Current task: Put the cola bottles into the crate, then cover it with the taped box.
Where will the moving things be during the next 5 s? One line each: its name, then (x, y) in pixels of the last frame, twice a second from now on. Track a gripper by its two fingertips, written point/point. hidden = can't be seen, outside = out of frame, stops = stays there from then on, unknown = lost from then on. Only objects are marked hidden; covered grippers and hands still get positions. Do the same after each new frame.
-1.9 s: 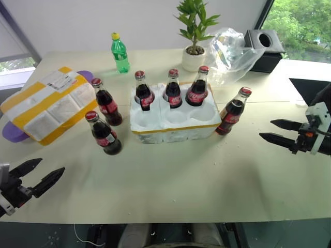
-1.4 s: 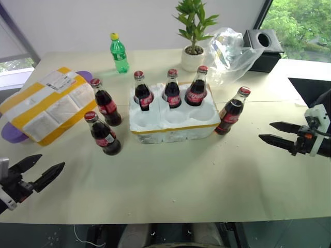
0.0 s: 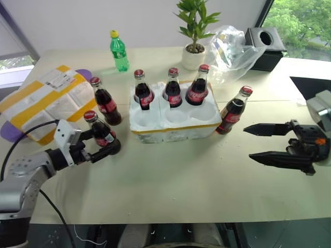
glass cola bottle: (104, 135) (102, 135) (131, 88) (168, 87) (183, 104) (179, 108) stops
glass cola bottle: (107, 104) (107, 104) (110, 102) (111, 101) (111, 101) (111, 101) (111, 101) (112, 100) (110, 101) (104, 75) (126, 92)
white foam box with yellow tape: (50, 105) (50, 105) (53, 102) (53, 101) stops
left gripper: (101, 129)/(118, 144) (102, 133)/(115, 145) (132, 90)/(144, 110) (170, 89)/(179, 104) (174, 97)/(184, 115) (114, 102)/(128, 117) (100, 101)/(116, 112) (107, 95)/(123, 103) (109, 98)/(121, 106) (110, 78)/(121, 90) (130, 89)/(141, 106)
right gripper: (243, 130)/(249, 156) (240, 133)/(246, 158) (235, 136)/(239, 162) (235, 138)/(236, 161) (234, 135)/(232, 157) (230, 131)/(228, 152) (228, 129)/(227, 149) (227, 129)/(226, 149) (229, 125)/(229, 146) (229, 126)/(229, 149) (229, 117)/(228, 141)

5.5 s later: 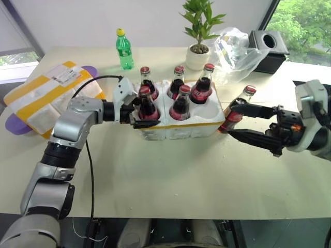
glass cola bottle: (180, 107) (176, 107) (175, 107) (175, 107) (170, 107) (172, 107) stops
glass cola bottle: (148, 109) (146, 109) (145, 109) (145, 109) (139, 110) (141, 110) stops
glass cola bottle: (235, 112) (231, 110) (230, 110) (230, 109) (239, 66) (213, 84) (207, 94) (202, 104) stops
white foam box with yellow tape: (53, 100) (50, 102) (49, 102) (49, 102) (42, 105) (46, 104) (46, 104) (46, 104) (45, 102) (45, 100) (45, 98)
left gripper: (151, 101)/(161, 122) (130, 109)/(136, 132) (126, 112)/(134, 135) (126, 111)/(136, 134) (127, 111)/(136, 134) (123, 111)/(133, 133) (76, 119)/(94, 139) (29, 128)/(56, 146) (5, 138)/(30, 153) (10, 129)/(26, 141) (16, 120)/(22, 129)
right gripper: (230, 108)/(227, 132) (244, 113)/(230, 124) (239, 107)/(223, 114) (233, 109)/(219, 115) (239, 72)/(221, 78) (214, 87)/(197, 95) (218, 91)/(207, 106) (223, 96)/(217, 117) (223, 95)/(221, 118) (224, 89)/(224, 113) (225, 83)/(227, 109)

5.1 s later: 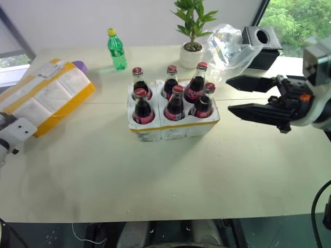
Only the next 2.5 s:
white foam box with yellow tape: (44, 97) (87, 85) (143, 68) (175, 69) (173, 88) (172, 89)
left gripper: (17, 118)/(22, 126) (47, 97)/(52, 105) (88, 68)/(91, 78) (118, 57)/(119, 67) (113, 90)/(116, 101) (76, 112)/(86, 134)
right gripper: (226, 82)/(228, 108) (229, 88)/(227, 111) (232, 95)/(227, 115) (236, 97)/(228, 114) (236, 96)/(228, 113) (236, 101)/(228, 117)

